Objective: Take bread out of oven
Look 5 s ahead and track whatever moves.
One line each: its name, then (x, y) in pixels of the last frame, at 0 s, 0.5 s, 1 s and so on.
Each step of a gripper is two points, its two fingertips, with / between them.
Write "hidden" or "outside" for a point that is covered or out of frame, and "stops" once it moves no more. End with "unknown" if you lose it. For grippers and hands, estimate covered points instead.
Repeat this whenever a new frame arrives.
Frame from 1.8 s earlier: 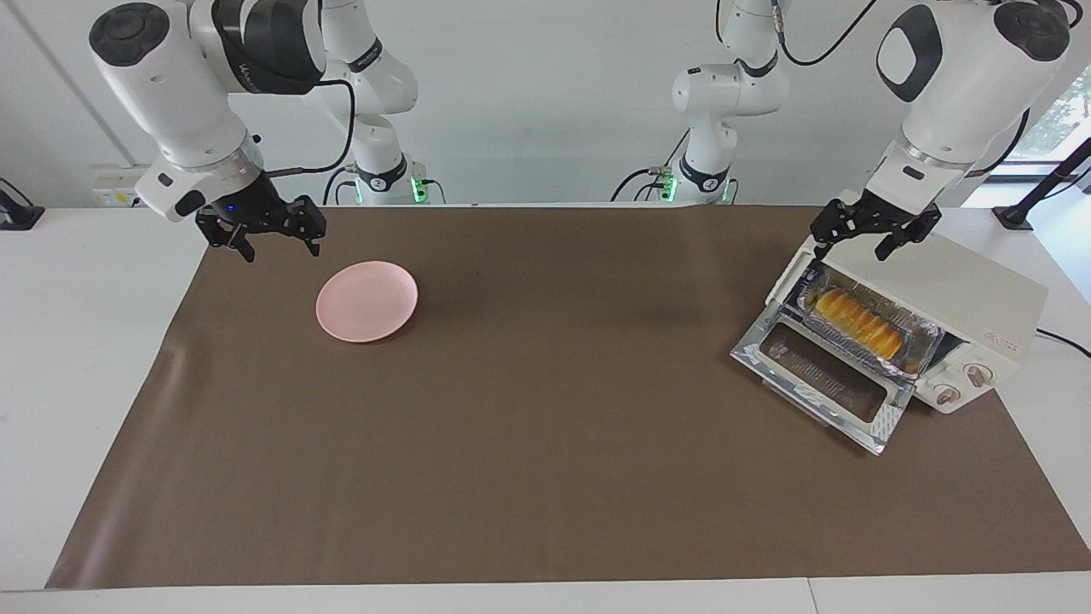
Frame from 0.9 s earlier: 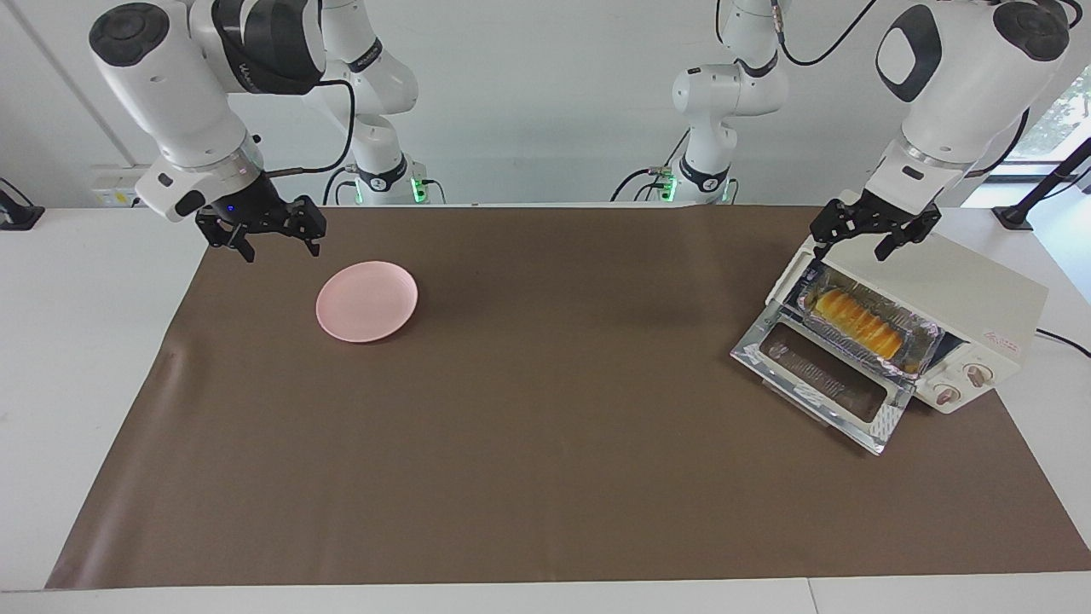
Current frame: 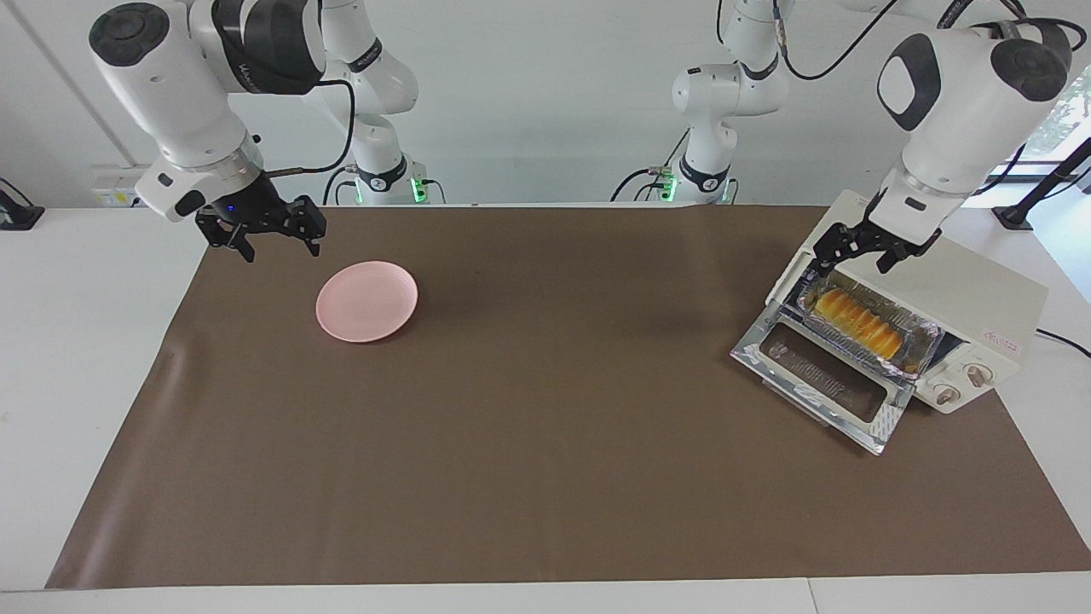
foil tray: (863, 322) (863, 322) (863, 322) (863, 322) (863, 322) (863, 322) (862, 325) (854, 331) (811, 341) (709, 341) (646, 334)
golden ridged bread loaf: (857, 322) (857, 322) (857, 322) (857, 322) (857, 322) (857, 322) (854, 327) (844, 334) (799, 343) (698, 342) (633, 337)
robot's left gripper: (827, 272)/(882, 267) (805, 338)/(853, 318) (823, 360)/(859, 325) (825, 366)/(853, 326) (824, 371)/(850, 332) (828, 371)/(850, 336) (836, 360)/(844, 348) (839, 358)/(839, 358) (783, 372)/(784, 371) (664, 359)/(665, 359) (600, 343)/(601, 342)

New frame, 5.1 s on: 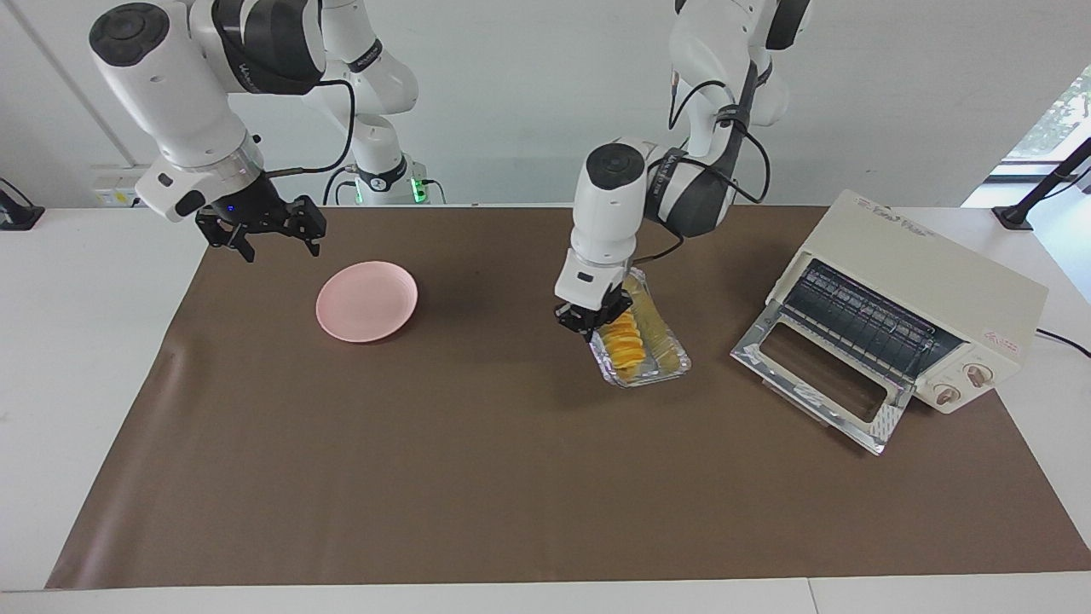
foil tray: (634, 327) (578, 315) (557, 327) (554, 333) (554, 333) (554, 333) (554, 333) (554, 333) (551, 333) (537, 342) (467, 371)
golden ridged bread loaf: (620, 331) (569, 318) (552, 332) (551, 338) (551, 338) (551, 338) (551, 338) (551, 338) (548, 337) (534, 345) (466, 373)
robot's left gripper: (589, 339)/(590, 339) (534, 317)/(535, 317) (524, 328)/(525, 328) (504, 333)/(541, 333) (619, 324)/(676, 321) (799, 282)/(854, 270) (857, 232)/(910, 223) (832, 234)/(886, 227) (817, 245)/(871, 240) (828, 239)/(882, 233) (829, 237)/(883, 231)
robot's right gripper: (252, 256)/(313, 251) (252, 256)/(313, 251) (252, 256)/(313, 251) (257, 256)/(318, 251) (293, 261)/(354, 251) (413, 304)/(466, 295) (487, 326)/(535, 323) (491, 329)/(536, 330) (492, 331)/(528, 332) (511, 336)/(512, 336) (430, 374)/(431, 374)

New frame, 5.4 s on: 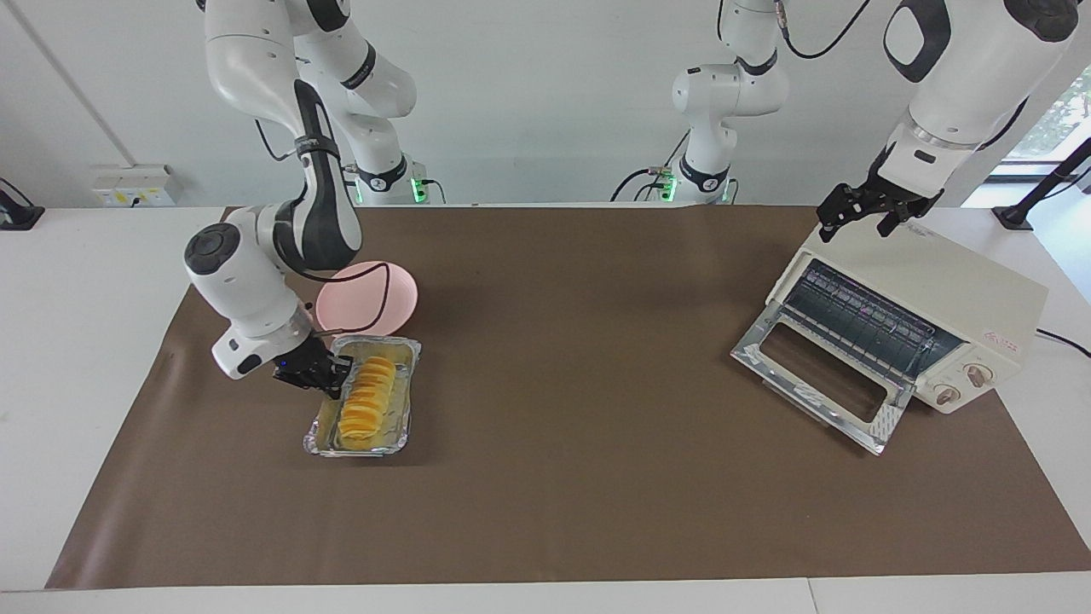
golden ridged bread loaf: (366, 399) (348, 397) (349, 398) (349, 399) (349, 399) (349, 399) (349, 399) (351, 398) (350, 373) (346, 299) (352, 287)
robot's right gripper: (335, 395)/(336, 394) (314, 395)/(315, 395) (314, 394)/(319, 394) (299, 393)/(341, 387) (334, 392)/(381, 387) (335, 392)/(381, 387) (335, 393)/(380, 389) (344, 395)/(370, 394) (354, 382)/(360, 381) (343, 285)/(349, 285) (359, 269)/(364, 268)

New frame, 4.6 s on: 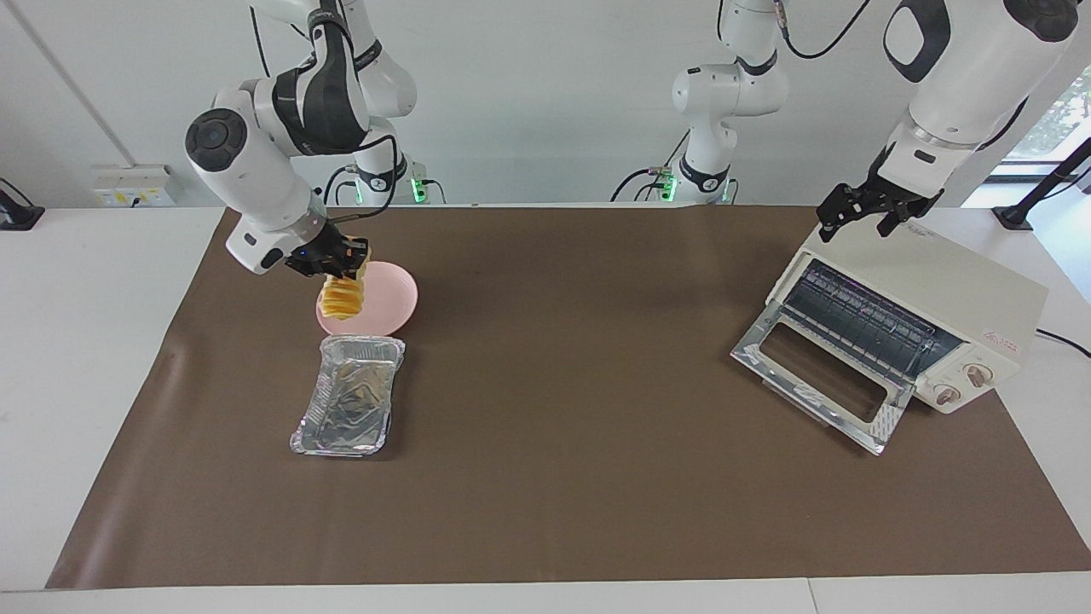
golden ridged bread loaf: (346, 283) (354, 288) (361, 294) (366, 300) (373, 300) stops
robot's right gripper: (345, 276)/(351, 276) (360, 271)/(365, 271) (362, 290)/(367, 289) (368, 294)/(373, 294) (368, 295)/(381, 293) (336, 284)/(384, 275) (282, 241)/(341, 233) (241, 234)/(304, 230) (236, 240)/(297, 236) (219, 236)/(281, 234) (223, 239)/(284, 236)

